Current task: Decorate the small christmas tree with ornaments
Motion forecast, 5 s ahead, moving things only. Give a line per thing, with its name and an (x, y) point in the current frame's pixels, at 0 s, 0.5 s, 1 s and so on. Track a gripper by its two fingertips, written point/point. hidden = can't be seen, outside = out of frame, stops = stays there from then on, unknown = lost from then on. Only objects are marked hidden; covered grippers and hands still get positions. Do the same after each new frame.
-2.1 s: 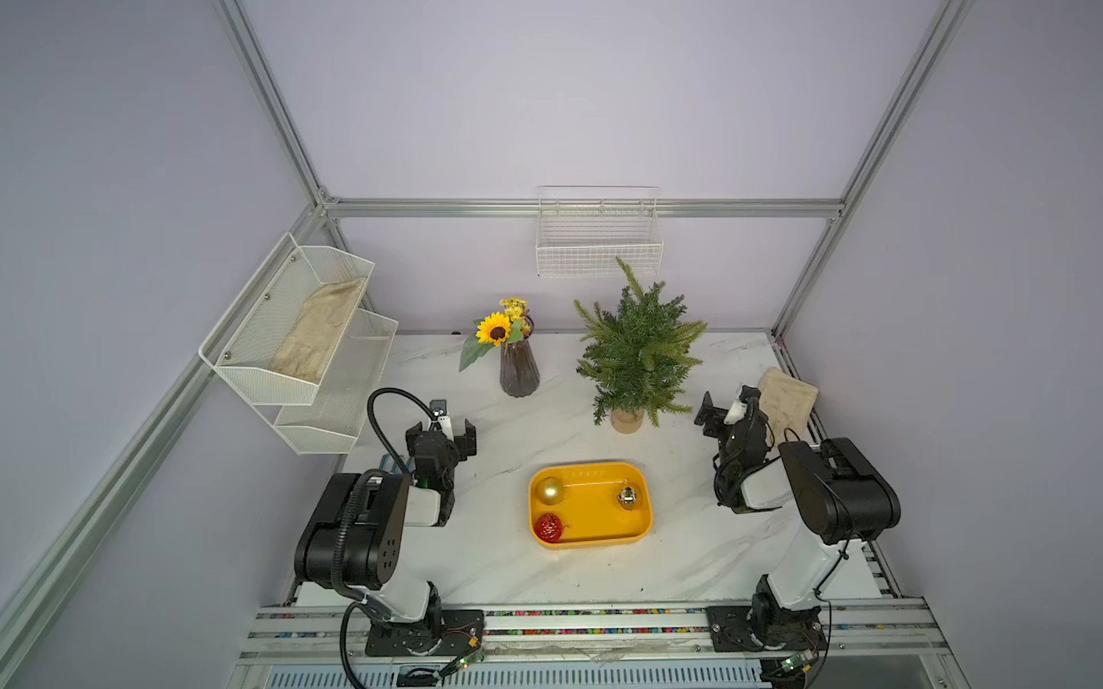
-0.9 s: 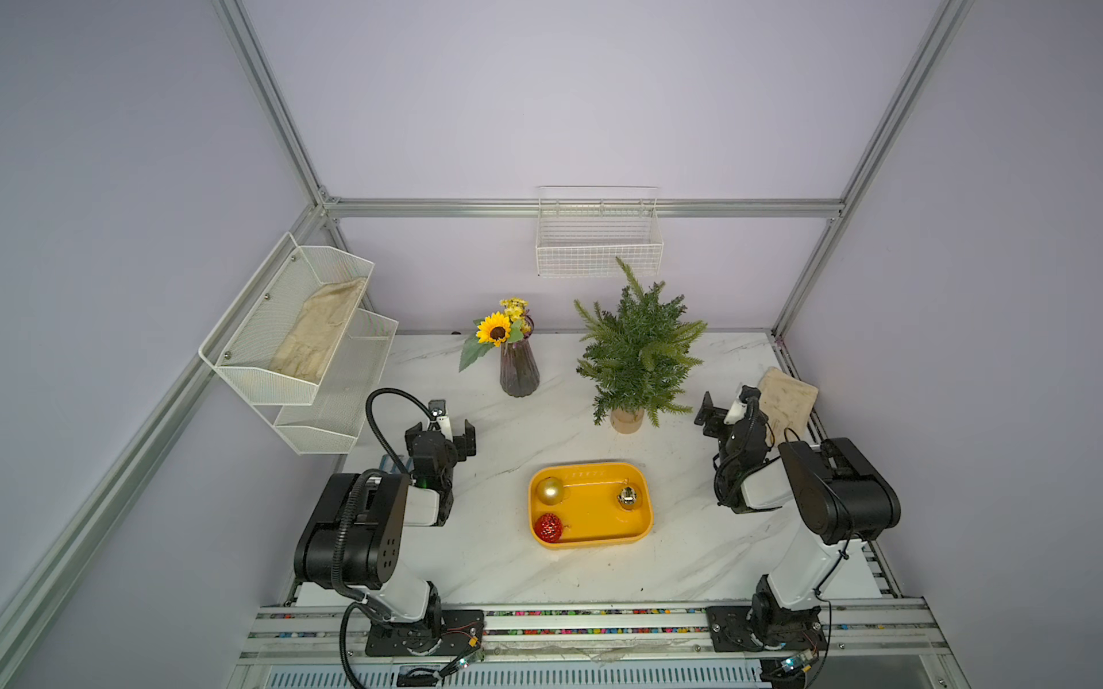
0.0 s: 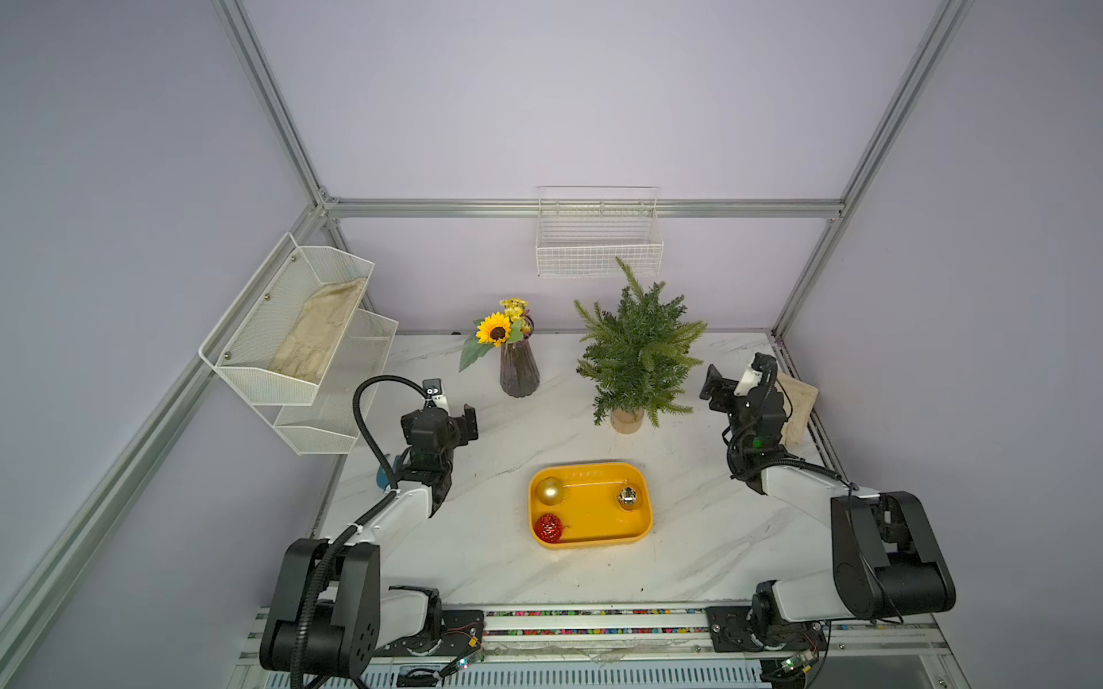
matte gold ball ornament: (550, 491) (550, 491) (550, 491) hidden (550, 491) (550, 491) (550, 491) hidden hidden hidden (527, 425)
robot's left gripper: (421, 411)/(465, 407) (446, 424)/(488, 418) (486, 452)/(527, 456) (528, 483)/(564, 492) (537, 489)/(569, 495) (536, 490)/(566, 496) (537, 492)/(565, 497) (538, 493)/(564, 498) (541, 484)/(567, 490) (549, 454)/(575, 464) (537, 393)/(565, 404)
robot's right gripper: (711, 367)/(751, 375) (687, 381)/(718, 388) (692, 413)/(719, 424) (687, 438)/(713, 451) (685, 436)/(710, 447) (684, 436)/(709, 447) (683, 436)/(707, 447) (683, 437)/(707, 448) (684, 437)/(708, 448) (685, 424)/(708, 434) (686, 425)/(708, 435)

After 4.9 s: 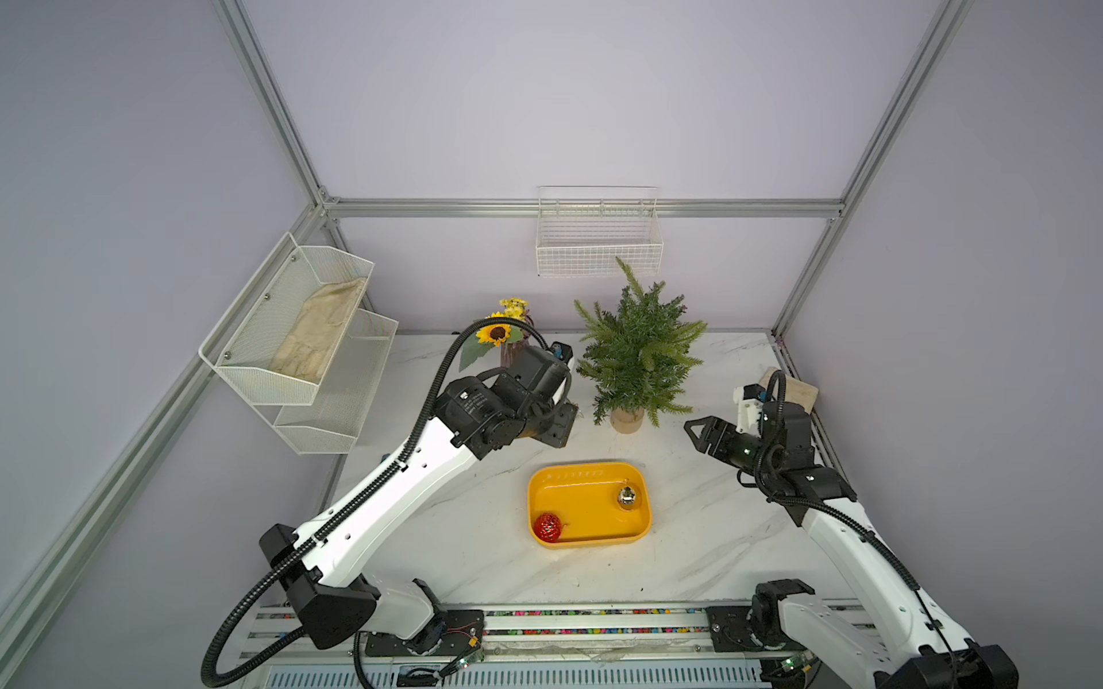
robot's left gripper: (544, 410)/(571, 421) (542, 364)/(569, 374) (544, 336)/(571, 347) (552, 329)/(579, 340) (549, 329)/(574, 340) (559, 334)/(583, 344) (555, 345)/(579, 355) (553, 358)/(577, 367) (545, 361)/(569, 371) (544, 372)/(567, 382) (544, 372)/(571, 383)

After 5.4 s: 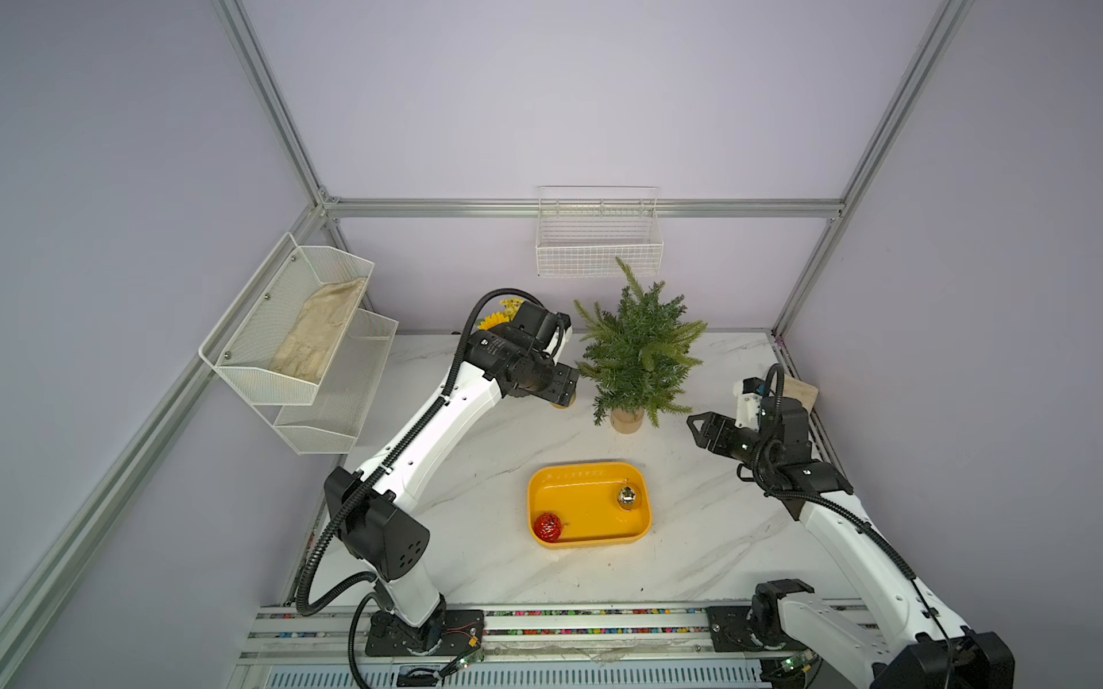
shiny silver ball ornament: (627, 498) (627, 498) hidden hidden hidden hidden hidden hidden hidden hidden (591, 460)
robot's left gripper: (540, 377)/(574, 389) (521, 389)/(556, 401) (486, 407)/(522, 415) (472, 412)/(508, 419) (465, 413)/(502, 421) (466, 414)/(502, 423) (466, 415)/(502, 423) (466, 416)/(502, 424) (465, 416)/(502, 424) (476, 418)/(510, 427) (523, 415)/(550, 433)
robot's right gripper: (689, 420)/(714, 427) (666, 439)/(688, 446) (624, 484)/(646, 487) (597, 493)/(624, 491) (605, 491)/(634, 487) (611, 497)/(641, 492) (604, 499)/(633, 494) (599, 495)/(628, 490) (600, 491)/(627, 485) (588, 477)/(615, 471) (576, 473)/(596, 467)

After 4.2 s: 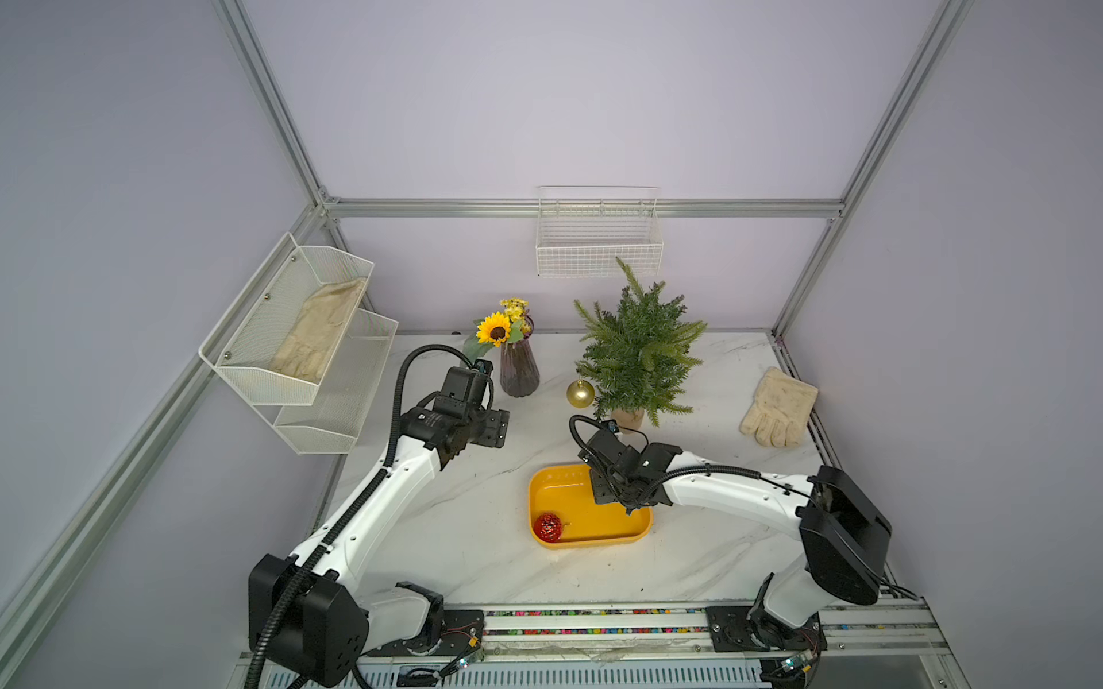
shiny silver ball ornament: hidden hidden (593, 460) (603, 449) (632, 376) (651, 319) (646, 310) (643, 316) (645, 326) (650, 331) (657, 331)
robot's left gripper: (466, 416)/(502, 424) (494, 417)/(525, 427) (544, 432)/(566, 461) (551, 428)/(571, 465) (534, 414)/(559, 450) stops
robot's right gripper: (597, 483)/(624, 478) (578, 480)/(603, 473) (583, 470)/(599, 465) (592, 463)/(603, 458) (628, 373)/(639, 370) (643, 320)/(657, 320) (631, 313)/(645, 314) (631, 317)/(646, 318) (633, 329)/(649, 330) (638, 333)/(655, 334) (642, 333)/(661, 334)

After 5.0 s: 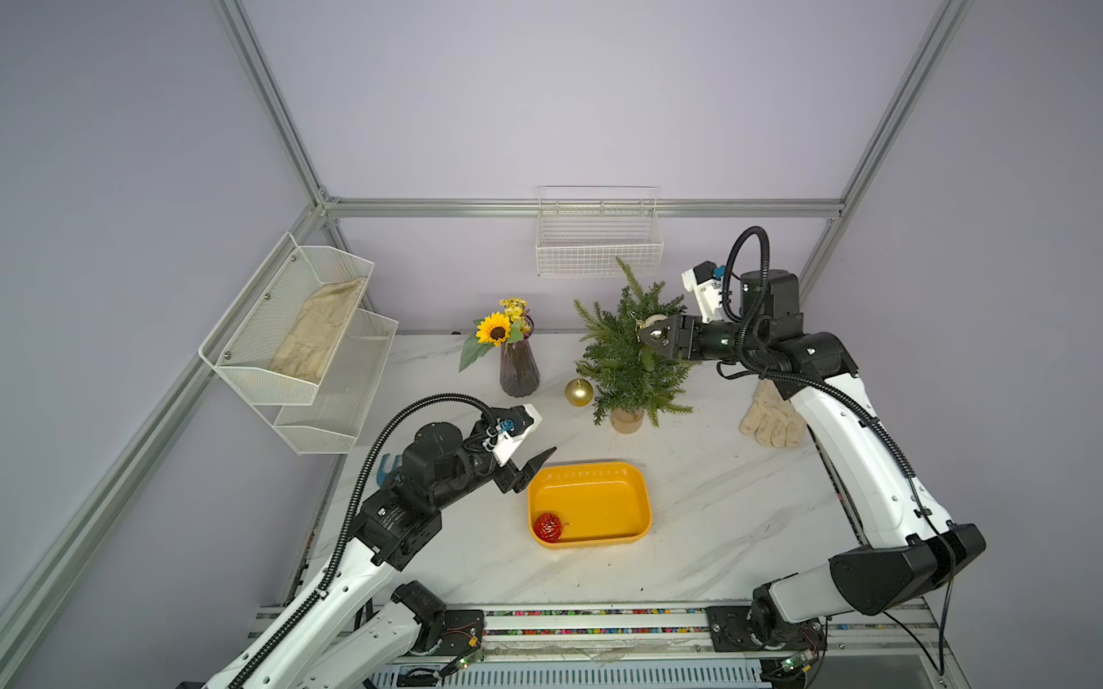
shiny silver ball ornament: (657, 331) (646, 325) (636, 319) (626, 313) (637, 313) (640, 332) (634, 357) (634, 360) (639, 363) stops
robot's left gripper: (528, 413)/(554, 448) (528, 413)/(554, 448) (527, 412)/(553, 448) (527, 412)/(553, 448) (527, 411)/(554, 445) (564, 377)/(590, 399) (588, 359)/(605, 385) (602, 361)/(613, 382) (609, 362)/(613, 369) (606, 362)/(606, 363) (611, 359)/(620, 377)
robot's right gripper: (642, 333)/(661, 334) (641, 316)/(659, 316) (631, 306)/(649, 306) (610, 320)/(637, 311) (622, 319)/(650, 309) (626, 347)/(646, 326) (625, 376)/(640, 348) (621, 380)/(635, 352) (626, 384)/(641, 355) (628, 382)/(644, 352) (630, 375)/(648, 348)

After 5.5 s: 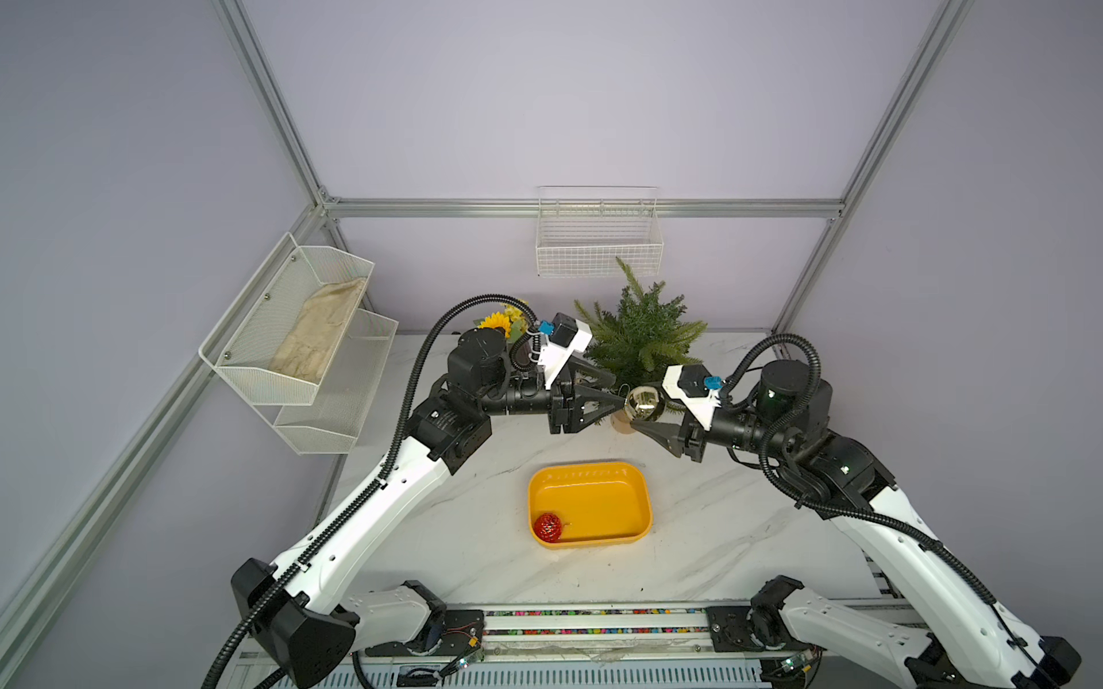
shiny silver ball ornament: (643, 403) (639, 432) (641, 434) (643, 436) (641, 436) (645, 432) (654, 421) (668, 398) (684, 378) stops
robot's left gripper: (615, 380)/(623, 402) (612, 413)/(617, 429) (622, 429)/(625, 437) (622, 424)/(626, 435) (624, 425)/(625, 428) (614, 422)/(614, 423) (597, 406)/(603, 424) (600, 392)/(613, 413) (621, 361)/(647, 382) (643, 363)/(673, 379) (632, 361)/(654, 372)
robot's right gripper: (632, 423)/(643, 389) (633, 452)/(639, 414) (634, 453)/(639, 415) (634, 455)/(639, 416) (634, 455)/(639, 416) (635, 451)/(642, 413) (641, 440)/(652, 403) (657, 410)/(676, 378) (672, 389)/(695, 360) (678, 383)/(702, 356) (671, 392)/(694, 364)

